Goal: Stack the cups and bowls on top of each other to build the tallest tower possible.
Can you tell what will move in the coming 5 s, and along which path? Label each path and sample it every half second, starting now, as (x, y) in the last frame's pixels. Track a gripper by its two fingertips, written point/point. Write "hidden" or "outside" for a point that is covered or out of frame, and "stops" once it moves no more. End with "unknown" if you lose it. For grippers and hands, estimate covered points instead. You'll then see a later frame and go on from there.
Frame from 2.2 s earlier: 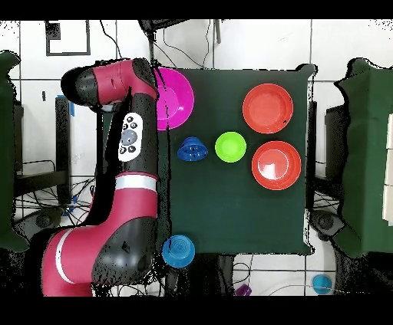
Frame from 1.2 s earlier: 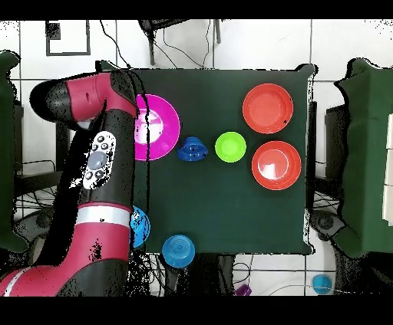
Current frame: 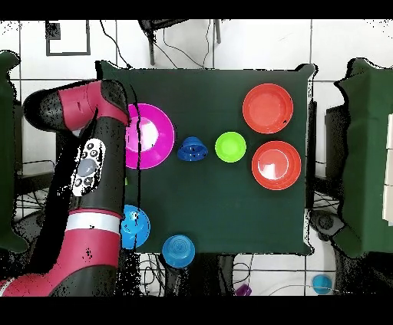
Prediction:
large magenta bowl: (141, 136) (145, 140) (146, 143) (144, 142) (138, 140) (132, 134) (130, 127) (133, 117) (134, 111) stops
gripper: (120, 120)/(120, 120) (125, 127)/(125, 127) (125, 130)/(125, 130) (122, 129)/(122, 129) (116, 126)/(116, 126) (110, 121)/(110, 121) (107, 115)/(107, 115) (113, 108)/(113, 108) stops

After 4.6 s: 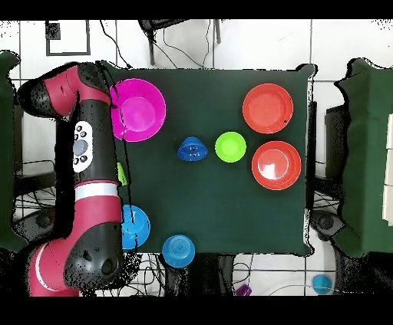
large magenta bowl: (134, 110) (135, 111) (139, 118) (148, 128) (155, 124) (152, 114) (148, 106) (148, 101) (148, 112) (147, 117) (138, 117)
gripper: (113, 106)/(113, 106) (113, 107)/(113, 107) (117, 112)/(117, 112) (126, 118)/(126, 118) (132, 107)/(132, 107) (134, 90)/(134, 90) (126, 92)/(126, 92) (124, 98)/(124, 98) (126, 100)/(126, 100) (128, 101)/(128, 101) (118, 100)/(118, 100)

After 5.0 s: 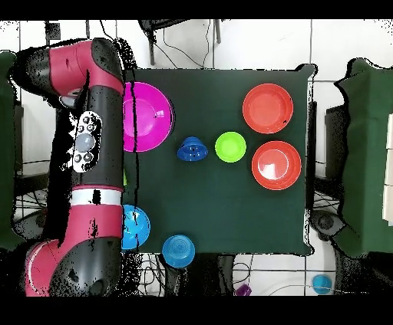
large magenta bowl: (137, 117) (132, 110) (130, 112) (128, 117) (128, 123) (130, 126) (158, 132) (200, 140) (204, 153) (197, 152) (195, 150)
gripper: (117, 100)/(117, 100) (111, 94)/(111, 94) (105, 94)/(105, 94) (106, 104)/(106, 104) (108, 110)/(108, 110) (111, 109)/(111, 109) (146, 108)/(146, 108) (184, 120)/(184, 120) (185, 133)/(185, 133) (177, 133)/(177, 133) (174, 132)/(174, 132)

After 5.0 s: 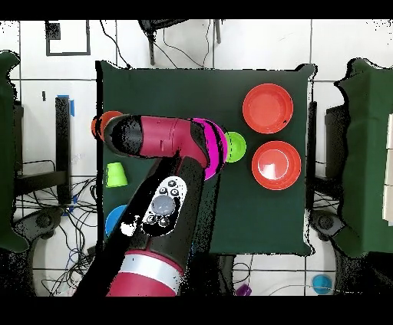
large magenta bowl: (195, 150) (201, 140) (203, 132) (204, 127) (200, 128) (194, 130) (196, 130) (199, 135) (217, 154) (240, 170) (250, 177)
gripper: (175, 131)/(175, 131) (181, 124)/(181, 124) (182, 118)/(182, 118) (181, 119)/(181, 119) (176, 119)/(176, 119) (168, 115)/(168, 115) (174, 113)/(174, 113) (177, 121)/(177, 121) (198, 135)/(198, 135) (219, 152)/(219, 152) (223, 160)/(223, 160)

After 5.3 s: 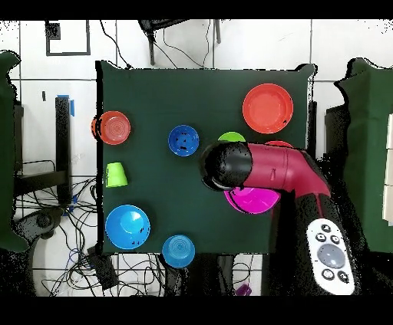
large magenta bowl: (254, 179) (269, 172) (264, 168) (260, 164) (264, 164) (281, 167) (286, 166) (284, 162) (278, 161) (275, 159) (276, 158)
gripper: (225, 161)/(225, 161) (239, 164)/(239, 164) (237, 162)/(237, 162) (230, 159)/(230, 159) (230, 158)/(230, 158) (246, 158)/(246, 158) (261, 158)/(261, 158) (258, 155)/(258, 155) (254, 155)/(254, 155) (249, 155)/(249, 155) (249, 154)/(249, 154)

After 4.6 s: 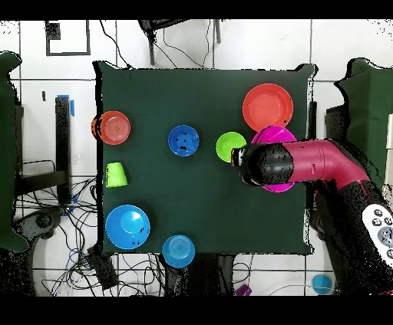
large magenta bowl: (274, 159) (276, 158) (285, 159) (302, 165) (304, 165) (303, 162) (275, 171) (279, 158) stops
gripper: (249, 155)/(249, 155) (250, 154)/(250, 154) (262, 155)/(262, 155) (282, 161)/(282, 161) (280, 159)/(280, 159) (278, 157)/(278, 157) (270, 155)/(284, 156) (269, 154)/(282, 154) (269, 153)/(282, 154) (256, 150)/(269, 149) (218, 139)/(231, 136)

